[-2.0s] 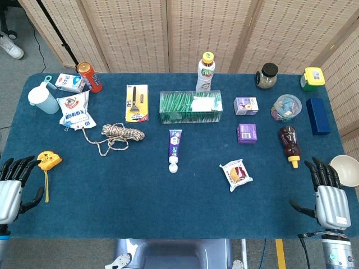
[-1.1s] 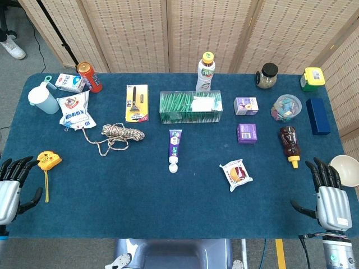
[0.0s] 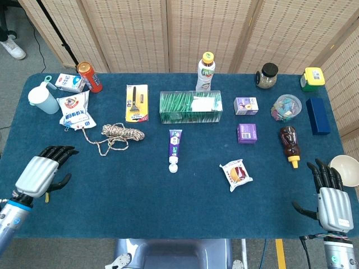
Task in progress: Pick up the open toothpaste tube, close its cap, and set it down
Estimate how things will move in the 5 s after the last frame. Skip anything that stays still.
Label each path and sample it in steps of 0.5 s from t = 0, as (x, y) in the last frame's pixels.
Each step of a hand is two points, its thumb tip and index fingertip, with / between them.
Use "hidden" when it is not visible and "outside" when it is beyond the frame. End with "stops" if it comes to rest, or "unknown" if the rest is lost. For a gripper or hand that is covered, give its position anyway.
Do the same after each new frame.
purple toothpaste tube: (174, 149) (174, 149) (174, 149) (174, 149) (174, 149) (174, 149) (174, 149) (171, 151) (174, 150) (175, 151) (159, 156)
left robot hand: (70, 174)/(78, 152) (104, 166)/(117, 147) (129, 161)/(145, 145) (147, 158)/(165, 145) (162, 156)/(178, 146) (167, 154)/(182, 145) (168, 153)/(180, 143) (167, 154)/(178, 145) (170, 154)/(183, 144) (173, 155)/(182, 146) (159, 161)/(168, 153)
right robot hand: (293, 203)/(307, 163) (296, 205)/(311, 165) (298, 205)/(315, 166) (298, 205)/(315, 165) (303, 206)/(321, 167) (306, 208)/(327, 168) (309, 209)/(329, 170) (309, 210)/(329, 170) (309, 210)/(330, 170) (312, 211)/(333, 172) (307, 209)/(328, 170)

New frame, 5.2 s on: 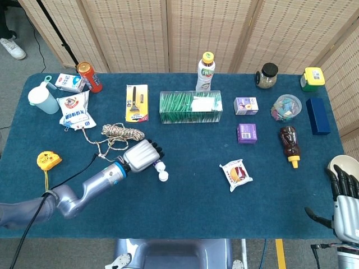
purple toothpaste tube: (153, 158) (126, 175) (128, 174) (136, 169) (136, 169) (137, 169) (140, 168) stops
left robot hand: (155, 163)/(163, 155) (132, 178)/(139, 172) (134, 176)/(145, 167) (140, 172)/(156, 158) (133, 176)/(151, 161) (135, 179)/(151, 164) (147, 170)/(159, 156) (143, 173)/(155, 161) (144, 173)/(154, 161) (145, 173)/(154, 163) (144, 174)/(152, 165)
right robot hand: (306, 208)/(326, 169) (305, 208)/(325, 168) (306, 209)/(326, 169) (307, 210)/(328, 170) (305, 209)/(326, 170) (306, 210)/(327, 171) (308, 211)/(330, 172) (309, 212)/(330, 173) (309, 212)/(330, 173) stops

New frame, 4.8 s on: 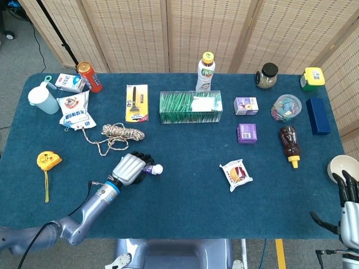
purple toothpaste tube: (141, 166) (140, 167) (138, 167) (133, 164) (127, 157) (126, 151) (138, 151) (148, 152) (154, 153) stops
left robot hand: (145, 173)/(153, 164) (144, 173)/(151, 166) (141, 173)/(148, 164) (136, 169)/(143, 161) (131, 162)/(138, 154) (130, 157)/(139, 148) (142, 156)/(151, 147) (152, 156)/(161, 148) (158, 158)/(167, 148) stops
right robot hand: (311, 212)/(333, 173) (310, 212)/(332, 173) (306, 211)/(328, 171) (294, 205)/(311, 165) (262, 196)/(267, 160) (226, 194)/(221, 165) (207, 193)/(200, 160) (198, 190)/(192, 155) (191, 188)/(185, 152) (188, 187)/(181, 153) (188, 188)/(180, 157)

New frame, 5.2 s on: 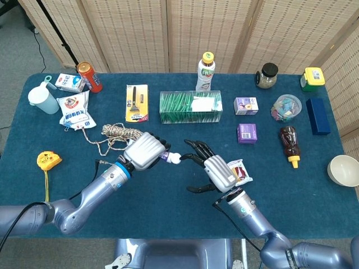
purple toothpaste tube: (157, 153) (157, 153) (156, 152) (154, 152) (150, 152) (144, 150) (139, 149) (143, 149) (153, 151) (162, 153) (168, 155)
left robot hand: (160, 158)/(169, 149) (160, 158)/(169, 149) (159, 157)/(168, 148) (158, 157)/(167, 147) (154, 156)/(163, 147) (150, 154)/(157, 145) (144, 153)/(152, 144) (148, 154)/(157, 144) (157, 156)/(166, 146) (166, 158)/(175, 148) (173, 160)/(182, 149)
right robot hand: (187, 188)/(180, 159) (186, 189)/(179, 160) (185, 190)/(177, 161) (185, 189)/(178, 162) (192, 187)/(187, 153) (200, 183)/(201, 141) (209, 173)/(212, 135) (224, 161)/(216, 136) (234, 158)/(217, 137) (236, 154)/(220, 134) (234, 150)/(220, 132)

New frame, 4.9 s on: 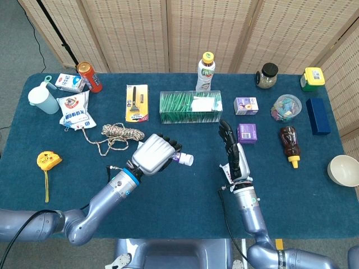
purple toothpaste tube: (167, 154) (171, 156) (175, 156) (177, 154) (178, 154) (179, 155) (180, 156) stops
left robot hand: (172, 159)/(181, 149) (177, 162)/(186, 150) (182, 160)/(190, 149) (184, 158)/(193, 147) (185, 158)/(194, 147) (186, 159)/(195, 148) (187, 160)/(196, 149) stops
right robot hand: (234, 150)/(219, 132) (233, 147)/(220, 131) (231, 145)/(221, 130) (227, 145)/(218, 129) (220, 145)/(211, 129) (214, 145)/(206, 129) (209, 145)/(203, 130) (208, 145)/(201, 130) (208, 145)/(200, 130) (210, 145)/(201, 129) (212, 145)/(201, 129)

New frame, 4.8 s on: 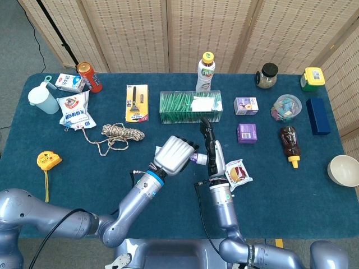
purple toothpaste tube: (182, 156) (182, 156) (180, 155) (178, 155) (171, 157) (162, 160) (161, 164) (164, 168) stops
left robot hand: (190, 160)/(198, 149) (190, 160)/(198, 148) (188, 159)/(197, 148) (186, 159)/(195, 148) (179, 160)/(187, 150) (170, 164)/(176, 154) (167, 166)/(176, 155) (161, 163)/(173, 146) (126, 152)/(137, 135) (81, 151)/(89, 140) (39, 166)/(45, 156)
right robot hand: (211, 145)/(201, 129) (213, 145)/(201, 129) (212, 145)/(200, 130) (213, 145)/(200, 130) (217, 145)/(208, 129) (226, 144)/(221, 127) (234, 141)/(230, 124) (241, 140)/(239, 120) (236, 148)/(248, 117) (242, 159)/(256, 121) (260, 171)/(270, 133)

